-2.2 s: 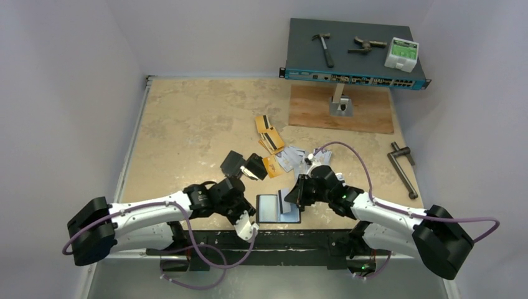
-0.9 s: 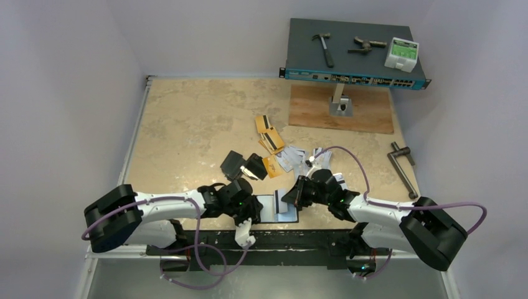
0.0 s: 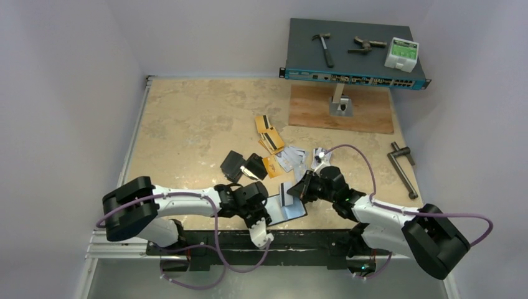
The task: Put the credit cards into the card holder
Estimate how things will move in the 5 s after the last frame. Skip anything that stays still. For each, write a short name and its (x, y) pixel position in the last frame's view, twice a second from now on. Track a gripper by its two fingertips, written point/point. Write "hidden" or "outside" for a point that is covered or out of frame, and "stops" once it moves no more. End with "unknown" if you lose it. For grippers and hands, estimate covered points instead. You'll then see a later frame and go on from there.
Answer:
robot's right gripper: (288, 191)/(288, 191) (291, 196)/(292, 196) (290, 196)/(291, 196) (291, 196)/(291, 196) (291, 197)/(292, 197) (292, 197)/(293, 197) (291, 195)/(291, 195) (291, 196)/(292, 196) (290, 200)/(291, 200) (288, 202)/(288, 202) (289, 196)/(289, 196)

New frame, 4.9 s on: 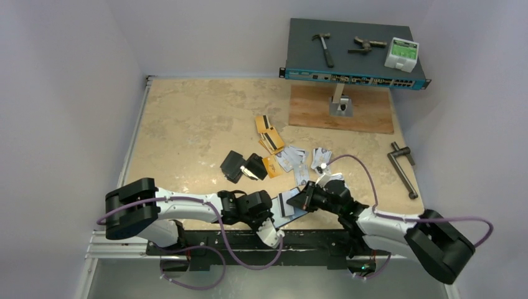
robot's left gripper: (263, 213)/(262, 214) (263, 213)/(262, 213) (262, 212)/(262, 213) (262, 212)/(261, 213) (261, 212)/(261, 213) (260, 213)/(259, 213) (260, 212)/(259, 213) (260, 212)/(260, 212) (256, 201)/(256, 202) stops
robot's right gripper: (287, 201)/(288, 201) (293, 200)/(293, 200) (291, 202)/(291, 202) (288, 205)/(289, 206) (286, 207)/(286, 207) (280, 204)/(283, 204) (281, 204)/(289, 203) (278, 192)/(284, 191) (277, 189)/(282, 188) (278, 187)/(282, 186) (274, 185)/(277, 184)

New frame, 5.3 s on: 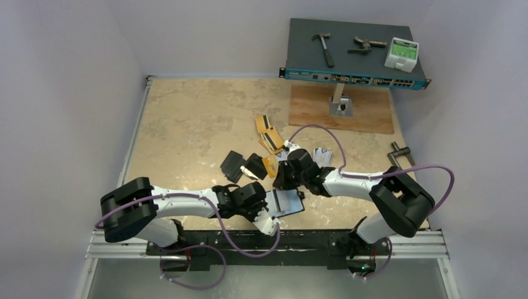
silver card with black stripe: (282, 201) (282, 201) (283, 203) (284, 206) (284, 206) (285, 206) (285, 206) (282, 208) (277, 209) stops
robot's right gripper: (273, 184)/(275, 184) (272, 186)/(274, 185) (272, 189)/(274, 189) (271, 192)/(276, 192) (278, 193)/(287, 193) (280, 198)/(289, 197) (279, 198)/(288, 197) (276, 202)/(284, 201) (273, 206)/(281, 205) stops

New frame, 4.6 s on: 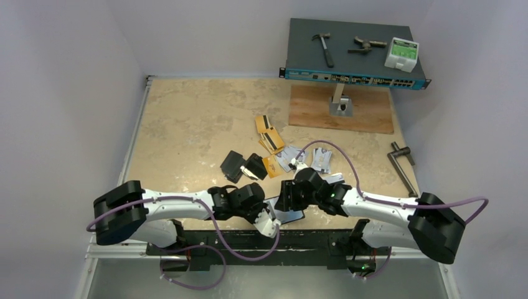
black card holder: (280, 210) (280, 211) (281, 211) (282, 212) (282, 213) (283, 213) (286, 213) (286, 213) (283, 213) (274, 212) (263, 213)
silver card with black stripe: (276, 211) (276, 211) (276, 211) (275, 213) (275, 213) (275, 214) (277, 214) (277, 214) (275, 214) (267, 214) (260, 215)
robot's left gripper: (259, 204)/(258, 205) (257, 213)/(256, 214) (260, 214)/(260, 215) (260, 214)/(260, 214) (260, 214)/(260, 214) (253, 203)/(252, 204) (233, 198)/(232, 199) (216, 203)/(216, 204) (216, 198)/(216, 199) (220, 193)/(220, 194) (221, 190)/(221, 191)
robot's right gripper: (275, 207)/(284, 206) (276, 208)/(285, 207) (275, 211)/(284, 209) (271, 216)/(279, 214) (270, 217)/(278, 215) (278, 205)/(292, 203) (295, 205)/(314, 204) (300, 197)/(317, 198) (307, 207)/(313, 207) (299, 201)/(300, 201) (265, 202)/(266, 202)

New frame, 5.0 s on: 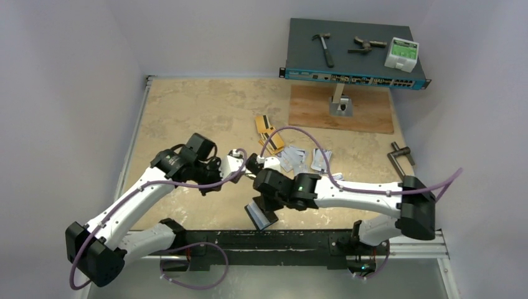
black card holder: (262, 213) (261, 213) (261, 213) (261, 213) (260, 213) (255, 215) (256, 214) (258, 208) (261, 192) (265, 191) (258, 208)
robot's left gripper: (220, 188)/(220, 189) (216, 183)/(217, 183) (216, 184)/(216, 185) (216, 185)/(217, 186) (228, 209)/(228, 210) (241, 212)/(240, 212) (245, 216)/(243, 218) (247, 215)/(245, 218) (245, 188)/(244, 191) (203, 153)/(209, 182) (197, 164)/(210, 190)
robot's right gripper: (263, 204)/(264, 204) (251, 221)/(265, 214) (256, 209)/(275, 199) (273, 211)/(290, 206) (261, 212)/(271, 210) (258, 212)/(265, 211) (261, 211)/(268, 211) (260, 213)/(264, 213) (267, 192)/(268, 192) (282, 202)/(285, 201) (266, 216)/(269, 214)

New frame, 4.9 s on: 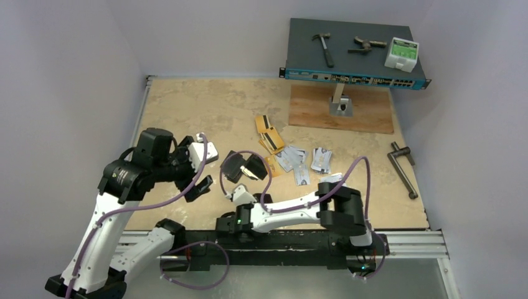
robot's left gripper: (198, 163)/(210, 189) (191, 167)/(206, 191) (200, 175)/(208, 188) (202, 173)/(213, 197) (210, 178)/(218, 205) (217, 179)/(221, 206) (225, 181)/(219, 209) (237, 204)/(223, 222) (241, 212)/(225, 228) (260, 194)/(260, 195) (258, 196)/(256, 198)
robot's right gripper: (268, 215)/(270, 213) (248, 229)/(260, 216) (262, 200)/(276, 194) (260, 206)/(267, 202) (264, 205)/(271, 202) (267, 205)/(268, 204) (268, 206)/(269, 205) (266, 205)/(267, 205) (261, 206)/(262, 205) (263, 208)/(264, 208) (268, 205)/(269, 205)

